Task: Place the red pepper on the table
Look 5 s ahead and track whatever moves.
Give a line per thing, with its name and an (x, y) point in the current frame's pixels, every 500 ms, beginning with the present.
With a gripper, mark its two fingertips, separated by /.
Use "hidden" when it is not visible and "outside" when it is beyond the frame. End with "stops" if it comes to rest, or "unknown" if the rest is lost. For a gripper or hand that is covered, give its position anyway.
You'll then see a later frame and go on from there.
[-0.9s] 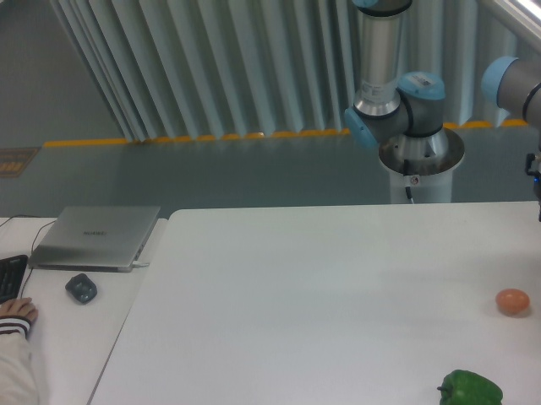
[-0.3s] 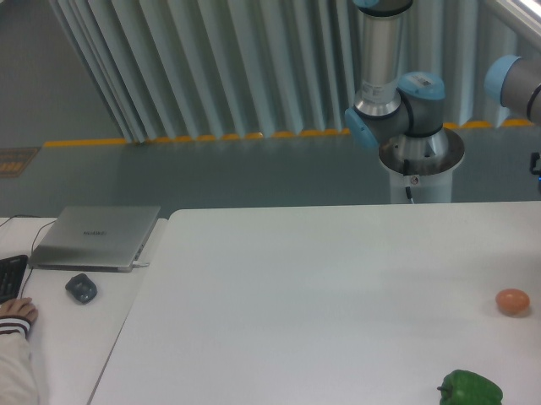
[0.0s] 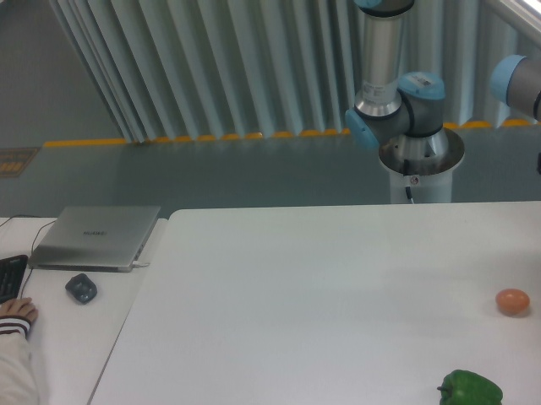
red bell pepper: hidden hidden hidden hidden hidden hidden hidden hidden hidden (521, 292) (472, 308)
gripper: outside outside outside outside outside outside outside outside outside (531, 285)/(525, 283) (482, 306)/(475, 302)

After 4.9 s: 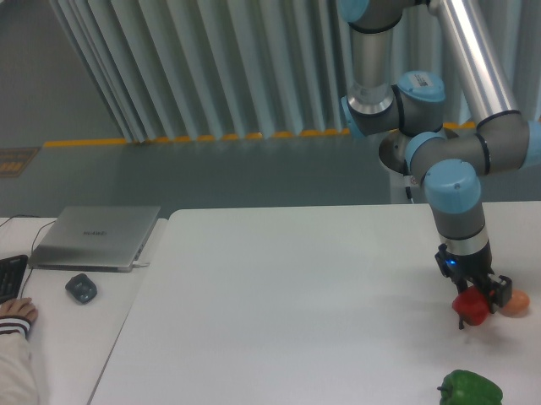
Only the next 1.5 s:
red bell pepper: (471, 307) (478, 316) (489, 321) (491, 321)
gripper: (482, 306)/(475, 302) (501, 310)/(461, 289) (527, 292)/(486, 267) outside/(534, 242)

